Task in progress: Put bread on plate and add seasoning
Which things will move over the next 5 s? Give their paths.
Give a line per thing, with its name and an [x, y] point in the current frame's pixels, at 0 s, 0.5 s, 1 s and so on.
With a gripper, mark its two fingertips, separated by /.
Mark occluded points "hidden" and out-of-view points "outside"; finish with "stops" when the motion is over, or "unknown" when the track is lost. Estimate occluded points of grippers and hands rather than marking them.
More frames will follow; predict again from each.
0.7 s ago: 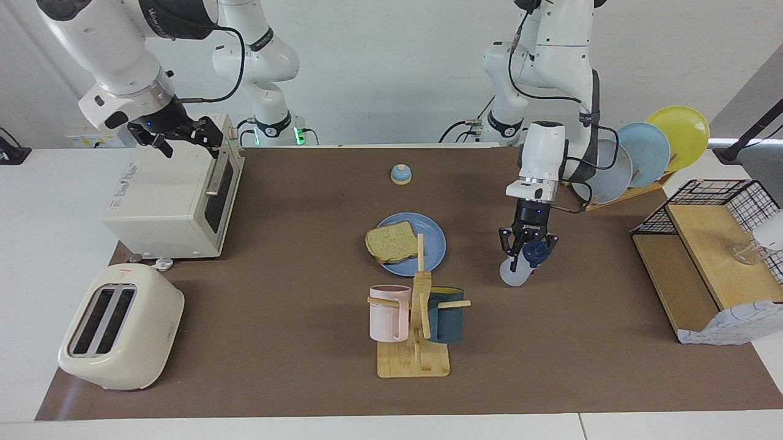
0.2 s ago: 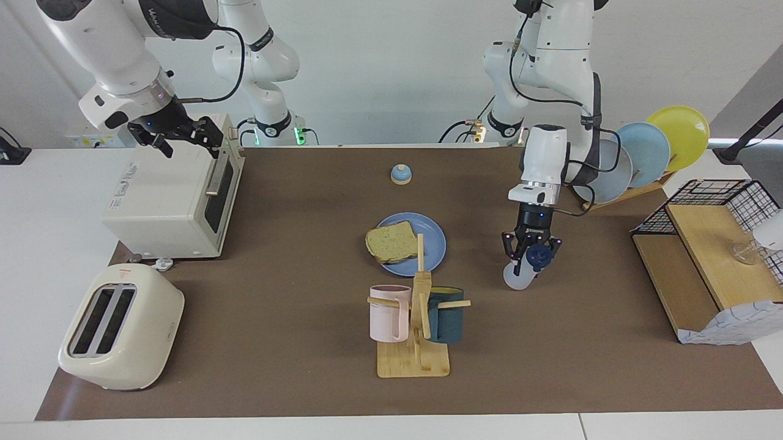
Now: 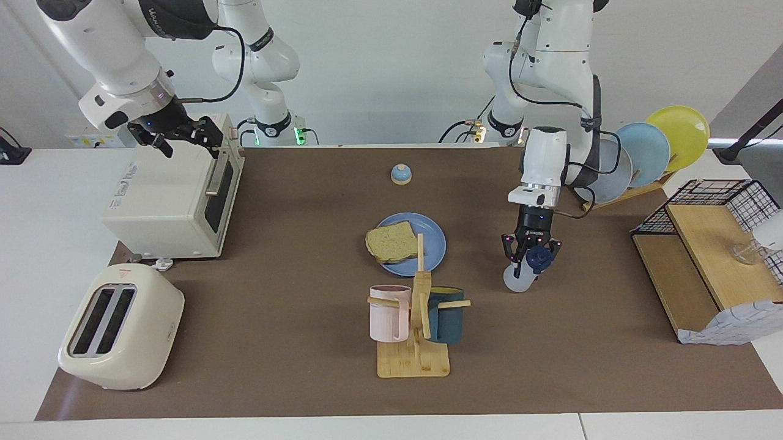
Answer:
robot's left gripper: [520, 277]/[535, 279] [520, 279]/[534, 280] [516, 278]/[537, 280] [518, 279]/[536, 280] [511, 275]/[542, 277] [510, 270]/[542, 273] [508, 257]/[542, 261] [505, 242]/[538, 246] [482, 229]/[515, 237] [454, 223]/[485, 232] [445, 227]/[479, 234]

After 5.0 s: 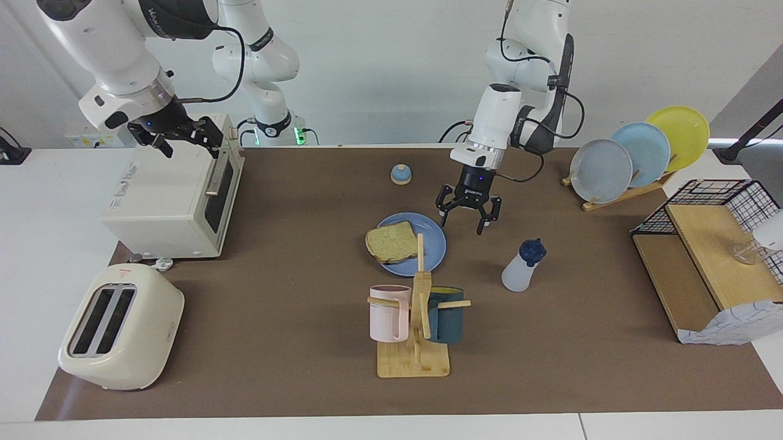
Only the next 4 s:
robot's left gripper: [446, 228]/[480, 234] [459, 228]/[495, 228] [496, 219]/[535, 217] [553, 209]/[595, 208] [593, 190]/[636, 189] [602, 170]/[646, 170] [606, 165]/[650, 167] [603, 163]/[646, 166] [594, 147]/[636, 151]

